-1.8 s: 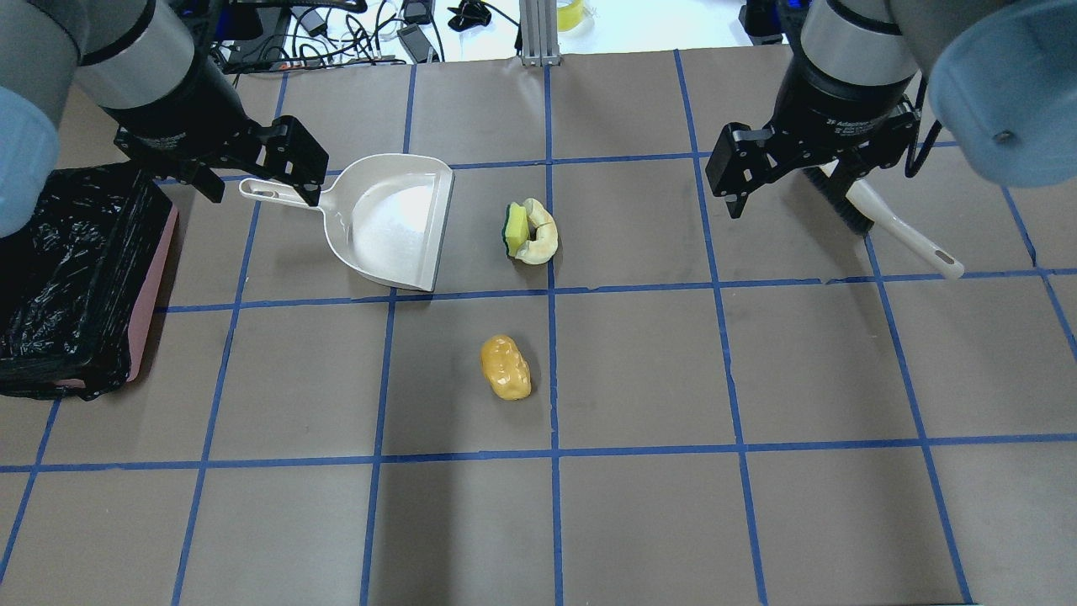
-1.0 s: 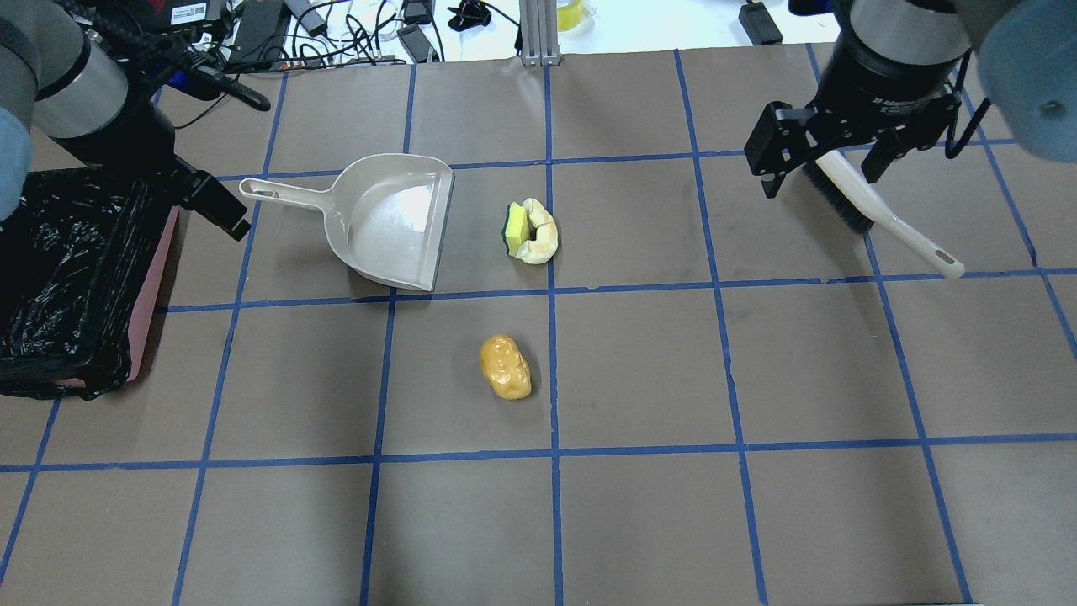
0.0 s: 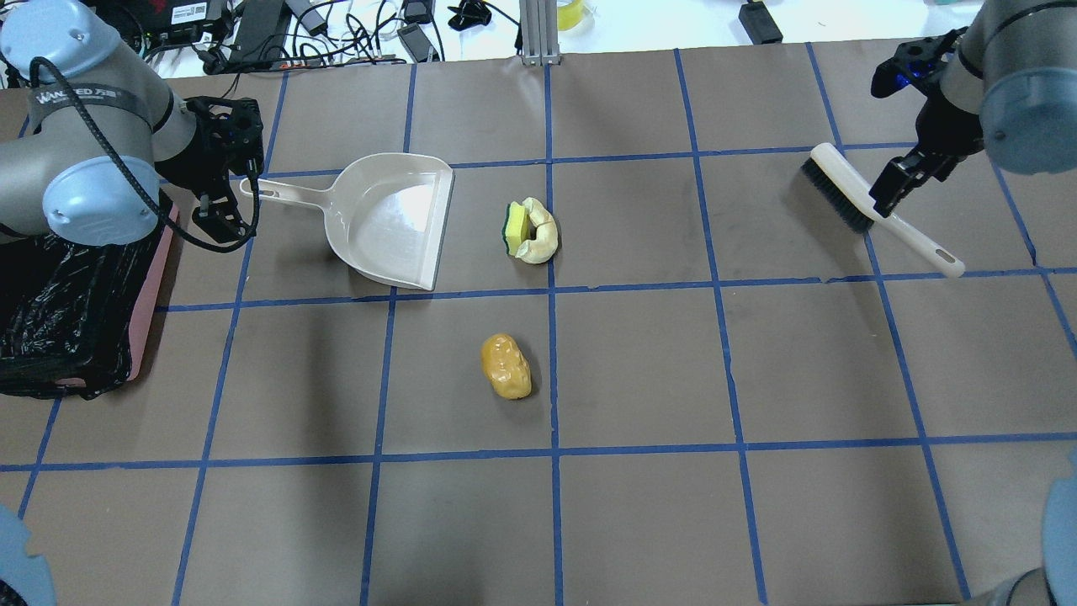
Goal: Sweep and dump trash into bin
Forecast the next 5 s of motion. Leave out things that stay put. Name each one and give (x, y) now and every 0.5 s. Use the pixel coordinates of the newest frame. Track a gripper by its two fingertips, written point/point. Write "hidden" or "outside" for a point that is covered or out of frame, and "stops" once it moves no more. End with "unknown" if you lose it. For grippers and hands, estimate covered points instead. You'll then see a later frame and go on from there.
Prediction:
white hand brush with black bristles: (873, 205) (873, 205) (872, 207) (871, 210) (871, 203) (871, 192) (841, 195) (775, 217) (690, 249) (623, 272) (573, 270)
robot's left gripper: (253, 180)/(256, 237) (271, 174)/(273, 226) (277, 178)/(283, 226) (281, 186)/(286, 233) (274, 174)/(279, 220) (281, 184)/(285, 226) (284, 197)/(287, 217) (291, 204)/(293, 222) (291, 212)/(291, 231) stops
robot's right gripper: (894, 222)/(940, 187) (906, 244)/(942, 210) (906, 257)/(935, 229) (914, 259)/(931, 242) (923, 254)/(933, 244) (922, 239)/(936, 231) (872, 248)/(890, 242) (798, 270)/(818, 266) (685, 306)/(706, 304) (609, 339)/(629, 340) (546, 328)/(565, 331)

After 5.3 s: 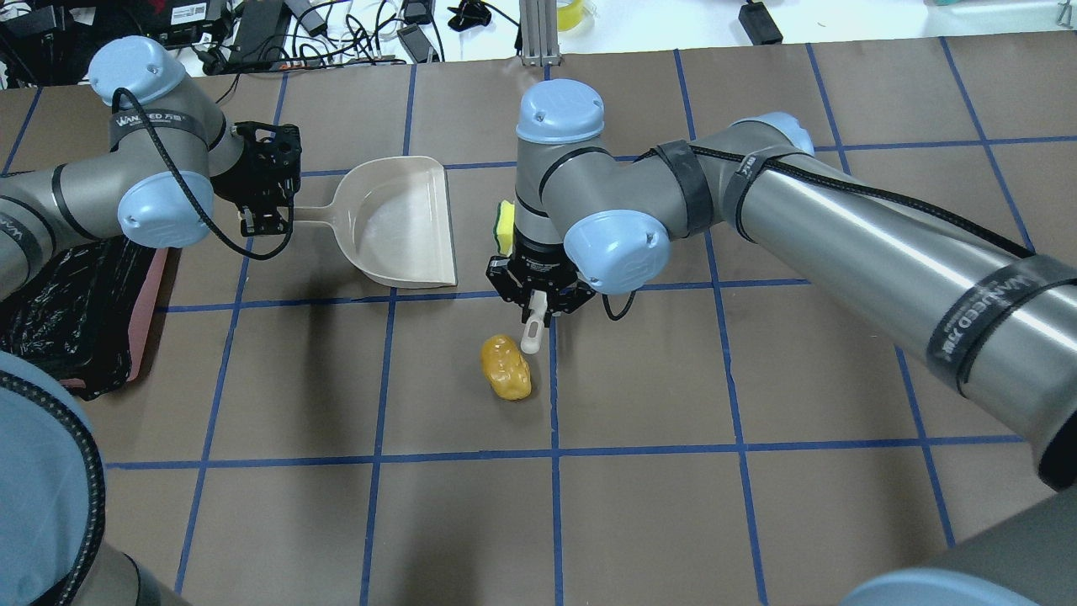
white dustpan: (379, 221) (379, 221) (377, 221) (369, 236) (350, 301) (349, 337) (358, 353) (358, 350) (357, 338) (356, 322) (322, 299)
white hand brush with black bristles: (549, 259) (484, 240) (426, 224) (448, 228) (528, 278) (566, 372) (528, 389) (446, 337) (405, 318) (440, 294) (536, 247)
yellow-green sponge: (507, 224) (437, 207) (377, 188) (370, 204) (353, 265) (350, 300) (353, 316) (352, 314) (326, 334) (325, 321) (289, 301)
pale curved croissant: (527, 232) (457, 214) (396, 201) (389, 218) (373, 282) (368, 317) (373, 333) (371, 330) (351, 341) (355, 326) (323, 303)
orange-yellow potato: (507, 367) (507, 367) (507, 367) (507, 367) (507, 367) (507, 367) hidden (406, 330) (375, 323) (378, 306) (347, 284)
robot's left gripper: (288, 213)/(288, 232) (290, 213)/(290, 232) (289, 211)/(289, 230) (285, 228)/(284, 247) (257, 283)/(253, 304) (251, 328)/(247, 350) (254, 347)/(252, 369) (254, 342)/(252, 364) (253, 333)/(251, 355) (257, 325)/(257, 346) (238, 310)/(240, 332)
robot's right gripper: (523, 318)/(541, 322) (453, 295)/(470, 300) (388, 279)/(405, 284) (434, 275)/(452, 279) (510, 331)/(530, 335) (557, 430)/(577, 437) (507, 441)/(526, 448) (426, 390)/(445, 393) (387, 369)/(406, 372) (427, 363)/(446, 364) (535, 292)/(555, 292)

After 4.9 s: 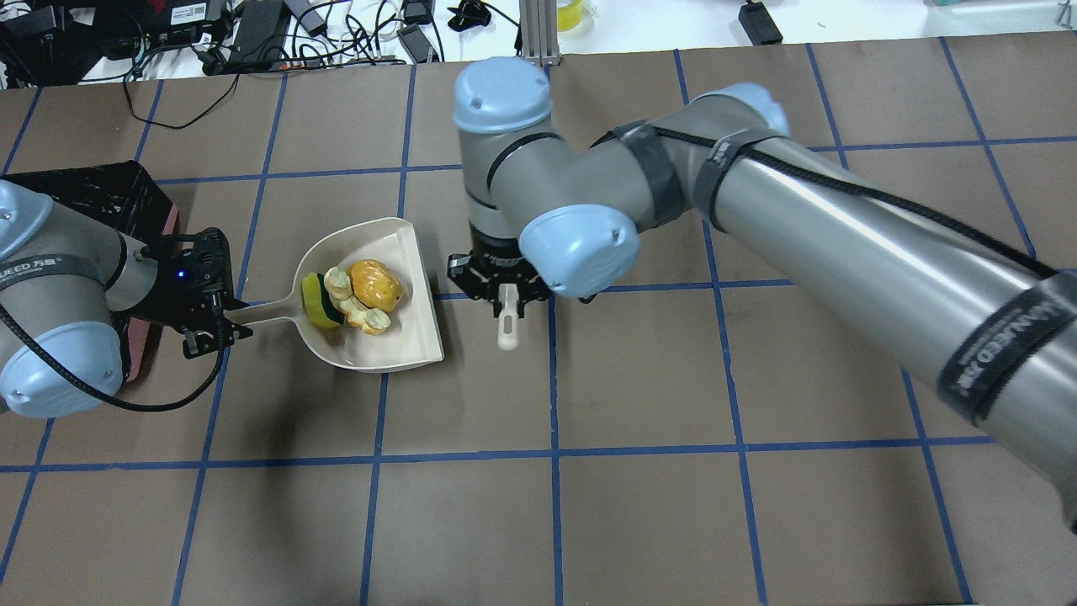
white dustpan: (352, 298) (236, 301) (119, 303) (61, 305) hidden hidden (0, 236) (2, 230) (117, 171) (237, 154) (341, 168)
white hand brush with black bristles: (501, 256) (638, 220) (775, 183) (853, 176) (869, 197) stops
yellow-green sponge: (320, 301) (199, 301) (78, 300) (17, 300) hidden hidden (11, 285) (26, 282) stops
pale curved croissant: (353, 303) (235, 302) (116, 302) (56, 301) hidden hidden (31, 327) stops
orange-yellow potato: (375, 284) (264, 284) (152, 283) (96, 283) hidden hidden (75, 287) stops
robot's left gripper: (249, 314)/(251, 336) (166, 301)/(167, 323) outside outside outside outside outside outside outside (156, 103)/(152, 126) (246, 154)/(243, 174)
robot's right gripper: (498, 315)/(518, 315) (671, 235)/(692, 234) (822, 214)/(841, 211) (888, 233)/(907, 231) (890, 256)/(908, 255) (891, 258)/(909, 257) (879, 241)/(925, 237) (879, 214)/(941, 209) (897, 150)/(971, 142) (890, 106)/(977, 93) (832, 118)/(929, 108)

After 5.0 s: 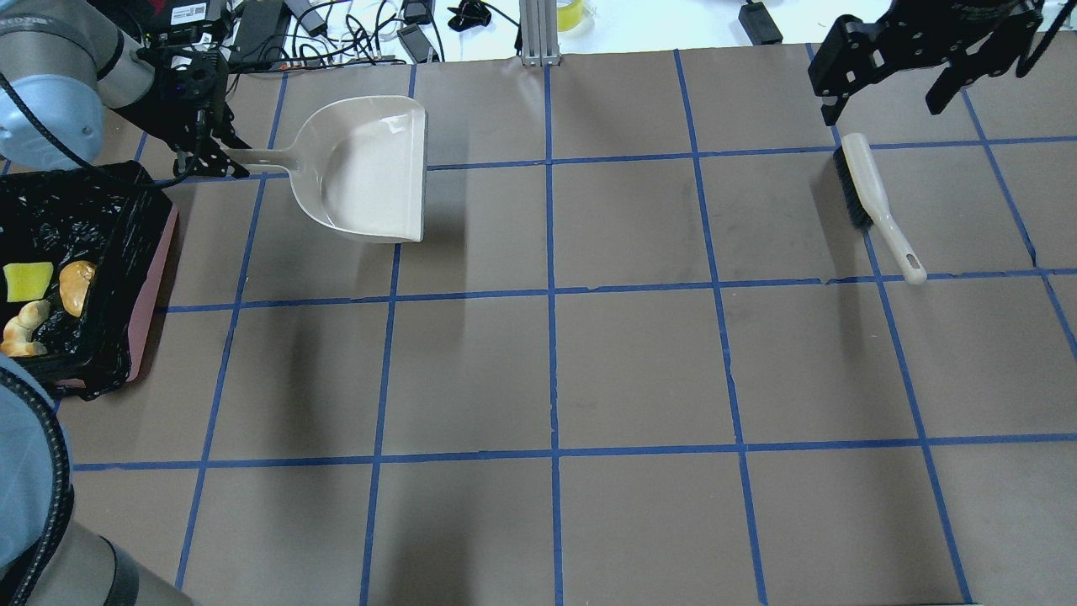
white dustpan: (343, 168) (352, 194) (366, 203) (377, 209) stops
robot's left gripper: (247, 155)/(244, 175) (264, 182)/(262, 201) (280, 191)/(277, 210) (292, 191)/(289, 212) (293, 163)/(296, 206) (306, 131)/(326, 171) (286, 127)/(328, 164) (227, 130)/(302, 156) (190, 178)/(276, 197) (175, 195)/(259, 209) (170, 193)/(249, 205)
robot's right gripper: (830, 118)/(927, 109) (790, 141)/(885, 131) (756, 146)/(851, 142) (723, 155)/(818, 151) stops

